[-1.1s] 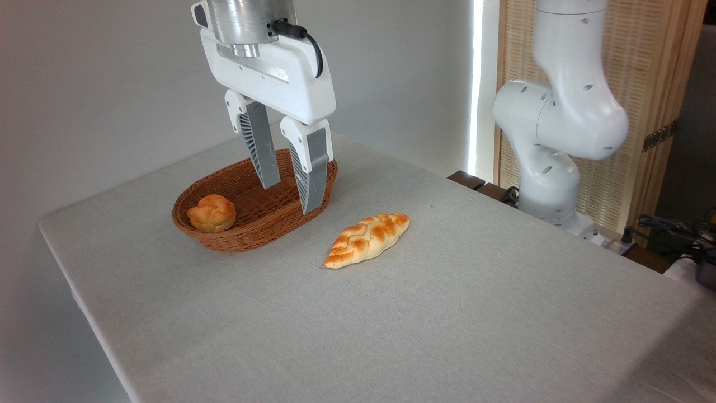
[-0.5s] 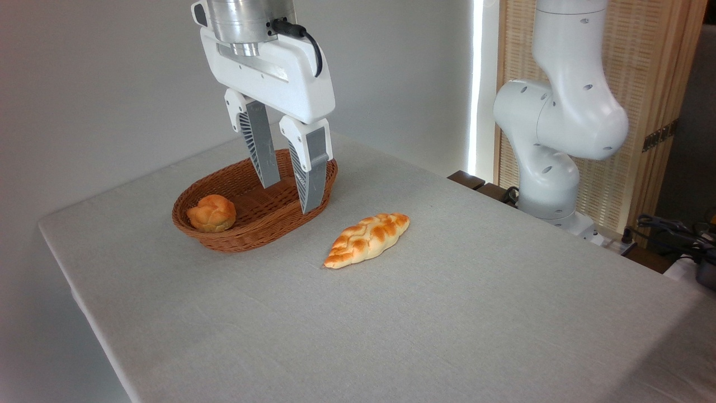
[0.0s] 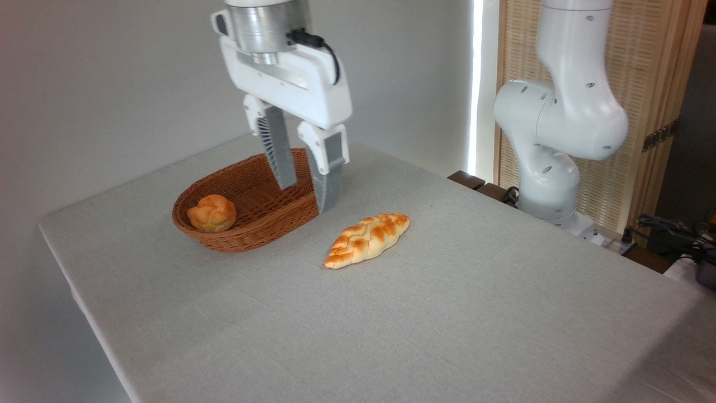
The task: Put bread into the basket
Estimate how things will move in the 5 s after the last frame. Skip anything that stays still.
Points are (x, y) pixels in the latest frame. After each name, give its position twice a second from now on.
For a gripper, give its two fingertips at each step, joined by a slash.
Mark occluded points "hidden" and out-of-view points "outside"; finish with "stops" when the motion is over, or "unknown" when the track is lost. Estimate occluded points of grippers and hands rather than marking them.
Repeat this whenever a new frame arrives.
braided bread loaf: (367, 240) (367, 240) (367, 240) (367, 240) (366, 240) (365, 237) (346, 204) (302, 163) (281, 173) (290, 198) (292, 203)
white gripper with gray fingers: (289, 186)/(327, 210) (343, 190)/(375, 213) (362, 209)/(392, 234) (360, 212)/(386, 237) (363, 219)/(382, 240) (364, 222)/(379, 240) (347, 188)/(361, 204) (306, 150)/(320, 164) (276, 150)/(293, 166) (265, 143)/(289, 169) (248, 152)/(281, 176)

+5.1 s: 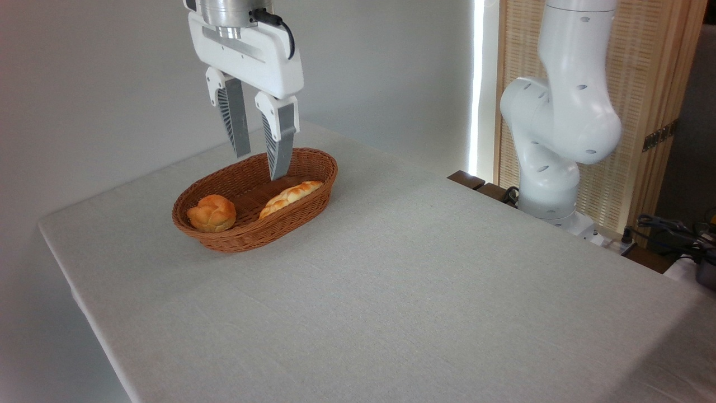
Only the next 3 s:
white gripper with gray fingers: (244, 154)/(279, 177) (271, 150)/(309, 172) (269, 157)/(305, 180) (258, 159)/(295, 183) (259, 165)/(297, 188) (264, 170)/(302, 193) (270, 176)/(308, 198)

